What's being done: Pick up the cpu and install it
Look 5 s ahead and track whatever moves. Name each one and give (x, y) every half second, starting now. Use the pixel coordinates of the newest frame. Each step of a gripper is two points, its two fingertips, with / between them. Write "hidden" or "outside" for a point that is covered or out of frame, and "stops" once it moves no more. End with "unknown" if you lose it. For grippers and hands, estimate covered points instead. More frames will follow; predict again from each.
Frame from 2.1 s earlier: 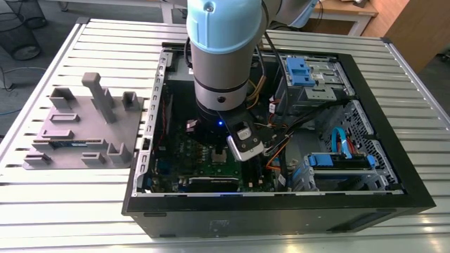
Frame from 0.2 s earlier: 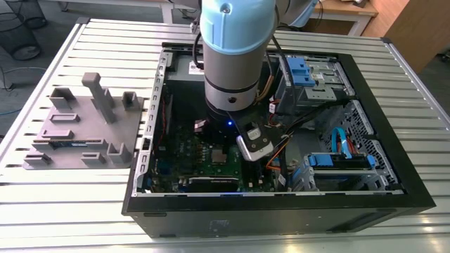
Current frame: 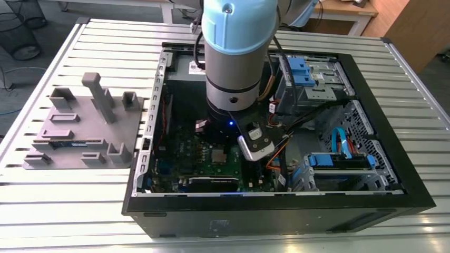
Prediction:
gripper: (230, 153)/(230, 153) (232, 153)/(231, 153) (232, 153)/(232, 153) (232, 153)/(232, 153) (232, 152)/(232, 152) (232, 148)/(232, 148) (233, 147)/(233, 147) (237, 147)/(237, 147) stops

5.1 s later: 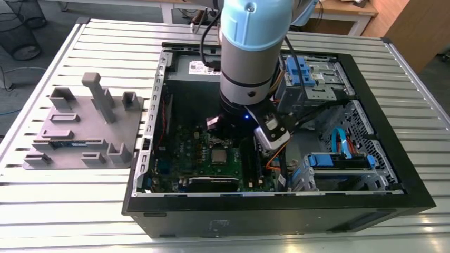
gripper: (238, 146)/(238, 146) (238, 145)/(238, 145) (238, 145)/(238, 145) (238, 145)/(238, 145) (239, 143)/(238, 143) (240, 141)/(239, 141) (240, 141)/(240, 141) (240, 141)/(240, 141) (241, 140)/(241, 140) (241, 137)/(240, 138) (240, 136)/(240, 136)

